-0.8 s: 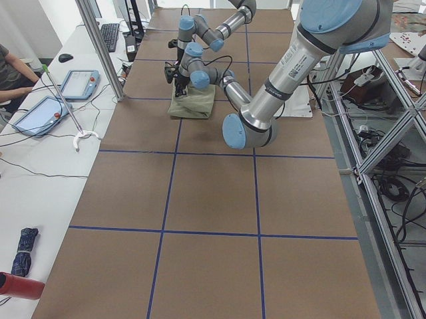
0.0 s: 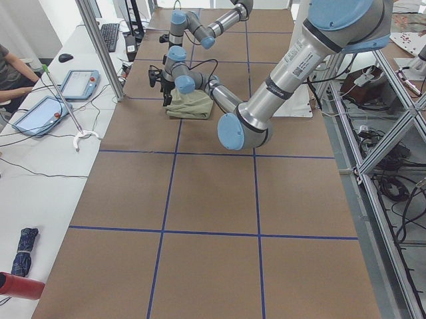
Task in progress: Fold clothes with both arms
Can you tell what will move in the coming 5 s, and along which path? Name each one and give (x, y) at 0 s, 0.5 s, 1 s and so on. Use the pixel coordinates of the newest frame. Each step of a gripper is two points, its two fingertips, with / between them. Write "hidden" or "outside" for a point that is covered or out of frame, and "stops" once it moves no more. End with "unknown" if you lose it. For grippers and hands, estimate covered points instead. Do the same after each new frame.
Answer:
robot's left gripper: (164, 107)/(162, 94) (155, 122)/(158, 108) (142, 159)/(153, 144) (146, 204)/(162, 188) (157, 222)/(173, 205) (163, 229)/(177, 210) (177, 223)/(187, 202) (180, 221)/(189, 200) stops
robot's right gripper: (168, 71)/(178, 68) (168, 47)/(175, 43) (182, 21)/(184, 16) (202, 8)/(200, 3) (207, 1)/outside (208, 0)/outside outside (212, 0)/outside (215, 4)/outside stops

